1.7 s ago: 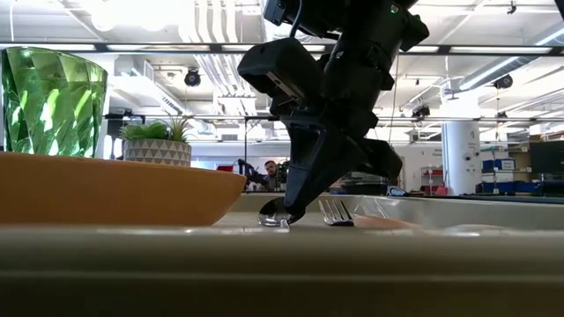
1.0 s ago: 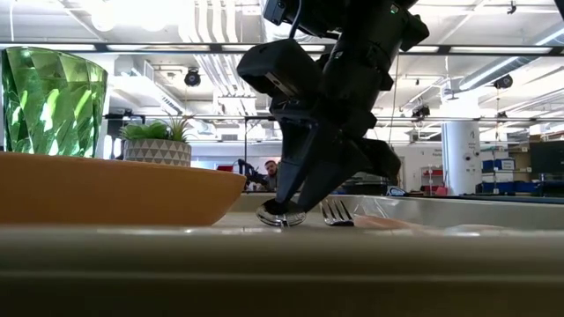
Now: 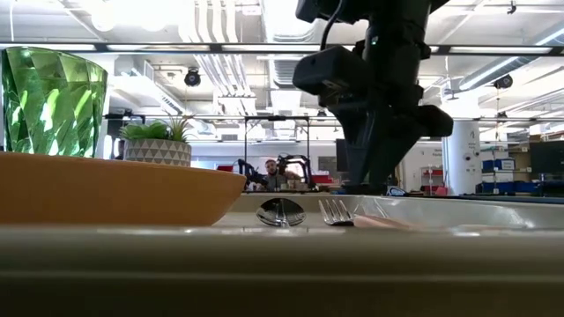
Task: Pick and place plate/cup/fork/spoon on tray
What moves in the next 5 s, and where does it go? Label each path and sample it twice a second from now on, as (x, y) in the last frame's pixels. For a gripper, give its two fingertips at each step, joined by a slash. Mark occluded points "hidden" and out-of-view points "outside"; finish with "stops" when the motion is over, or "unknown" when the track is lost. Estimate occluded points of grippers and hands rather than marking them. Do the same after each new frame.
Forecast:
orange plate: (97, 190) (97, 190) (100, 190) (128, 185) (172, 180) (197, 178) (194, 179) (194, 179) (194, 179) (194, 179) (203, 179)
green faceted cup: (53, 127) (53, 127) (56, 127) (85, 127) (124, 127) (145, 128) (142, 128) (142, 128) (142, 128) (142, 128) (147, 128)
metal spoon: (281, 215) (281, 215) (284, 214) (319, 212) hidden hidden hidden hidden hidden hidden hidden
fork with pink handle: (360, 218) (360, 218) (362, 218) (394, 217) (434, 215) (448, 214) (441, 213) stops
robot's left gripper: outside outside outside outside outside outside outside (18, 153)/(17, 149) (5, 181)/(5, 181) outside outside
robot's right gripper: (353, 181)/(368, 187) (372, 198)/(387, 201) (367, 206)/(383, 209) (406, 219)/(420, 217) (448, 216)/(459, 212) (436, 208)/(447, 204) (363, 93)/(374, 97) (361, 3)/(368, 12) outside/(374, 4) (376, 3)/(378, 7) outside

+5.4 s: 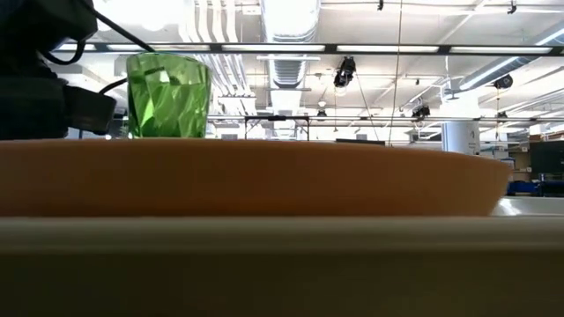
beige tray: (287, 263) (288, 264) (289, 264) (289, 264) (289, 264) (289, 264) (290, 238) (293, 227) (297, 222) stops
orange plate: (240, 179) (252, 179) (264, 180) (264, 180) (264, 180) (264, 180) (291, 186) (306, 189) (316, 190) stops
green faceted cup: (168, 128) (177, 128) (186, 129) (186, 129) (186, 129) (186, 129) (202, 136) (213, 140) (222, 143) stops
robot's left gripper: (38, 207)/(38, 207) (64, 187)/(64, 187) (123, 61)/(123, 61) (142, 19)/(142, 19) (140, 31)/(140, 31) (139, 27)/(139, 27) (140, 27)/(140, 27) (140, 27)/(140, 27) (128, 72)/(128, 72) (157, 130)/(157, 130) (153, 165)/(153, 165)
robot's right gripper: outside outside (395, 70)/(397, 73) (395, 178)/(395, 178) (362, 190)/(362, 190) (351, 206)/(351, 206) (343, 203)/(343, 203) (345, 201)/(345, 201) (320, 143)/(320, 143) outside outside

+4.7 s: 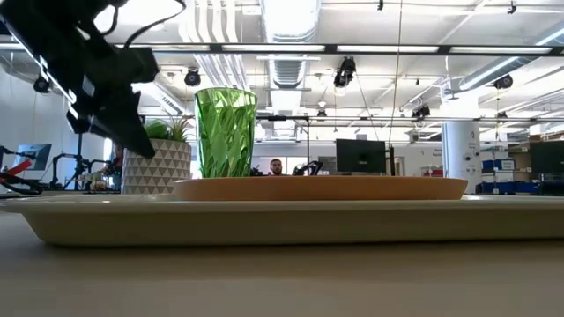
orange plate: (320, 190) (320, 190) (320, 190) (297, 190) (288, 190) stops
robot's left gripper: (155, 148)/(155, 148) (151, 174)/(151, 174) (150, 189)/(150, 189) (150, 192)/(150, 192) (164, 147)/(164, 147) (171, 28)/(171, 28) (163, 18)/(163, 18) (152, 15)/(152, 15) outside outside outside

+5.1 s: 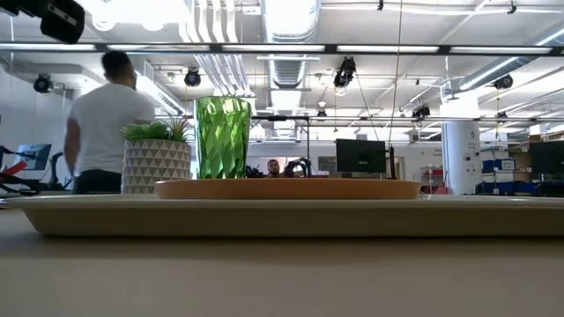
robot's left gripper: outside outside outside (111, 39)/(111, 39) (125, 61)/(125, 61) (122, 60)/(122, 60) (119, 59)/(119, 59) (122, 76)/(122, 76) (126, 81)/(126, 81) (127, 85)/(127, 85) (130, 95)/(130, 95)
robot's right gripper: outside outside outside (550, 7)/(549, 7) (470, 39)/(470, 40) (476, 63)/(475, 64) (475, 88)/(475, 88) (476, 88)/(476, 88) (478, 82)/(478, 82) (451, 101)/(451, 101) (451, 108)/(451, 108)

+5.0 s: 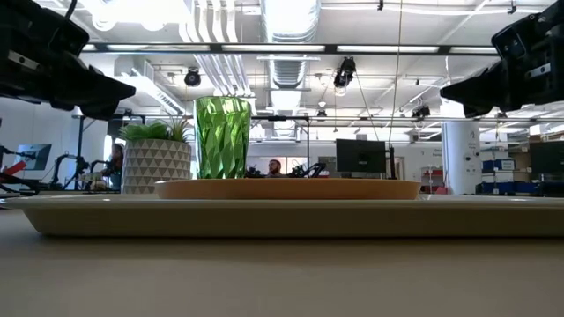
robot's left gripper: (130, 95)/(130, 95) (129, 78)/(129, 78) (127, 70)/(127, 70) stops

